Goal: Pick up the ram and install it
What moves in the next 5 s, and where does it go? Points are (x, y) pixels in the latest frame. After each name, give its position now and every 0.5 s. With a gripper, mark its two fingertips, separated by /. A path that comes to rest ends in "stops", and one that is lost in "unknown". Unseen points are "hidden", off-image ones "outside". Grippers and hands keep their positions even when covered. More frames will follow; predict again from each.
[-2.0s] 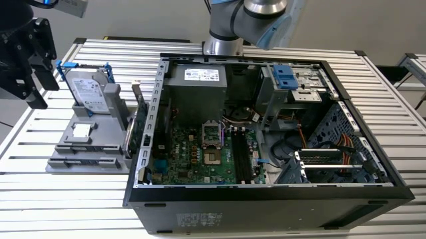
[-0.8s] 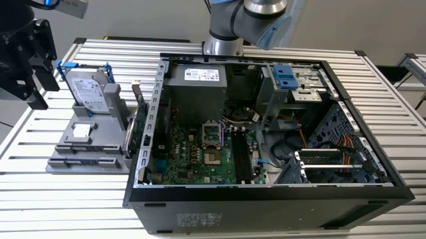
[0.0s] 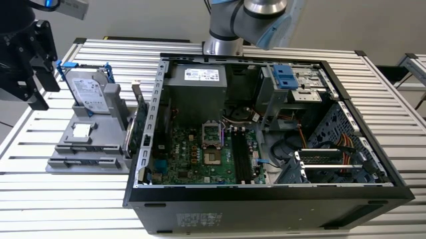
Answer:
gripper: (56, 76)/(32, 114) (57, 77)/(33, 115) (57, 77)/(33, 115) (58, 78)/(34, 116) (60, 82)/(37, 120) (60, 82)/(37, 120) (61, 83)/(38, 121) (61, 84)/(38, 121) (62, 85)/(40, 123) (63, 87)/(41, 125) (64, 88)/(43, 125)

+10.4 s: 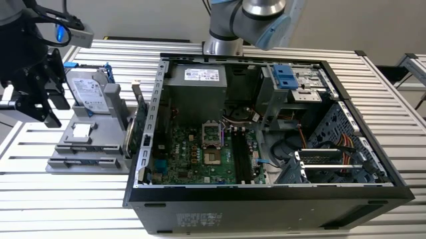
gripper: (66, 95)/(48, 132) (66, 96)/(48, 133) (67, 96)/(48, 133) (67, 98)/(49, 135) (68, 99)/(50, 136) (68, 100)/(51, 137) (69, 102)/(51, 139) (69, 105)/(52, 142) (69, 108)/(52, 146) (68, 111)/(51, 149) (69, 112)/(52, 150)

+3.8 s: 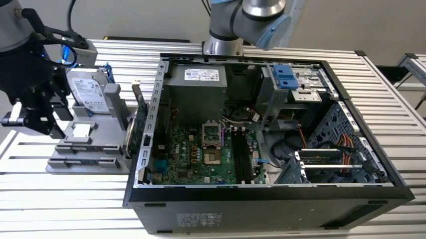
gripper: (69, 107)/(52, 145) (68, 110)/(51, 148) (69, 112)/(52, 150) (69, 113)/(53, 151) (70, 115)/(54, 153) (71, 116)/(54, 154) (72, 118)/(56, 155) (73, 119)/(57, 157) (74, 121)/(58, 158) (75, 122)/(60, 159) (76, 123)/(61, 160)

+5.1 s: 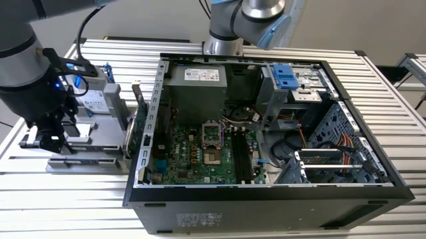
gripper: (77, 124)/(62, 160) (77, 125)/(63, 162) (78, 126)/(64, 163) (79, 128)/(66, 164) (81, 129)/(67, 166) (82, 131)/(69, 167) (83, 133)/(70, 168) (84, 134)/(71, 170) (85, 136)/(72, 171) (86, 137)/(74, 173) (87, 139)/(75, 174)

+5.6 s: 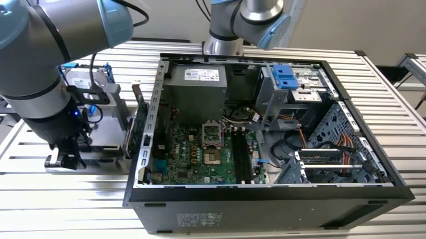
gripper: (88, 141)/(76, 175) (89, 142)/(77, 176) (89, 142)/(78, 177) (89, 143)/(78, 177) (89, 143)/(78, 177) (89, 143)/(78, 177) (90, 143)/(78, 177) (86, 162)/(86, 162) stops

